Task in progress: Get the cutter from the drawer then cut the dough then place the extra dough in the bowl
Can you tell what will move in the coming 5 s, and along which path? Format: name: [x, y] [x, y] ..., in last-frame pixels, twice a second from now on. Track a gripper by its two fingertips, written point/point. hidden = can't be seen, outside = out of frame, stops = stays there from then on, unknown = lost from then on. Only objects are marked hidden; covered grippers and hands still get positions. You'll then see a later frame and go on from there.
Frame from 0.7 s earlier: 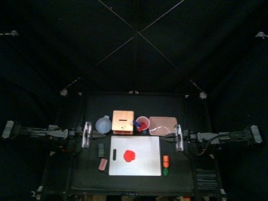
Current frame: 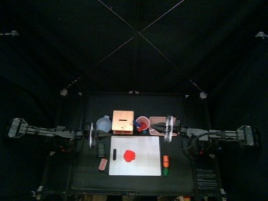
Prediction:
wooden drawer with red front: [123, 127] [123, 127] [123, 127] [123, 127] [123, 127] [123, 127] [123, 127] [123, 127] [123, 127] [123, 131] [123, 134]
left gripper: [112, 134]/[112, 135] [115, 134]/[115, 135] [118, 134]/[118, 135] [121, 134]/[121, 136] [125, 134]/[125, 136] [125, 131]/[125, 135] [125, 132]/[125, 135] [124, 133]/[125, 134] [125, 135]/[125, 136] [124, 139]/[125, 140] [125, 143]/[125, 144]
right gripper: [150, 126]/[150, 125] [142, 124]/[141, 121] [133, 122]/[133, 117] [125, 120]/[124, 113] [126, 122]/[126, 115] stops

